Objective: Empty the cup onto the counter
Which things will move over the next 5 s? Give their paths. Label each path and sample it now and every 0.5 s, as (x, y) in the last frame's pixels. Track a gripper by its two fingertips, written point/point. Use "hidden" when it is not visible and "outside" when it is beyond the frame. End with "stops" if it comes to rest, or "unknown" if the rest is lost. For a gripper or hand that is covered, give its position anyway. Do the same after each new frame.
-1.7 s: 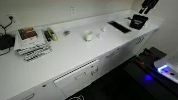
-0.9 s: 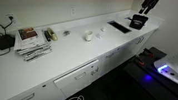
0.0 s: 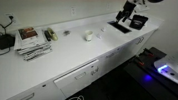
white paper cup: (89, 36) (89, 36) (89, 36) (89, 36) (89, 36) (89, 36) (89, 36) (89, 36) (91, 35) (94, 32) (95, 30)
gripper: (123, 21)/(117, 23) (120, 22)/(114, 24) (113, 23)/(106, 24) (104, 26)/(97, 27) (99, 28)/(92, 29) (97, 30)/(90, 31) (95, 32)/(91, 33) (93, 33)/(92, 33) (94, 32)/(93, 32) (96, 27)/(96, 27) (96, 26)/(96, 26)

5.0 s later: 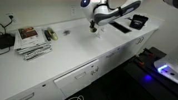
white paper cup: (95, 30) hidden hidden hidden hidden hidden (95, 26) (95, 25) (95, 24) stops
gripper: (96, 26)/(96, 26) (97, 25)/(97, 25) (97, 25)/(97, 26) (98, 25)/(97, 26) (95, 25)/(95, 25) (94, 25)/(94, 25) (93, 24)/(93, 25) (92, 24)/(92, 24) (92, 23)/(92, 23) stops

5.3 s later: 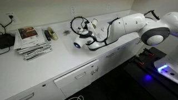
white paper cup: (94, 23) (93, 21) (91, 21) hidden hidden (82, 26) (81, 28) (80, 29) (80, 30) (79, 31) (79, 33)
gripper: (91, 23)/(91, 23) (90, 20)/(90, 20) (88, 21)/(88, 21) (86, 20)/(86, 21) (84, 21)/(84, 21) (82, 22)/(82, 22) (80, 23)/(80, 23) (82, 25)/(82, 25) (81, 25)/(81, 26) (79, 27)/(79, 27) (78, 27)/(78, 27)

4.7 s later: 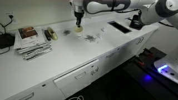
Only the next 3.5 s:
white paper cup: (79, 31) (80, 34) (81, 37) (82, 39) (83, 40) (84, 41) stops
gripper: (79, 26)/(79, 27) (78, 28)/(78, 28) (80, 31)/(80, 32) (82, 35)/(82, 35) (84, 36)/(84, 37) (85, 35)/(84, 38) (85, 29)/(84, 35) (85, 24)/(84, 30)

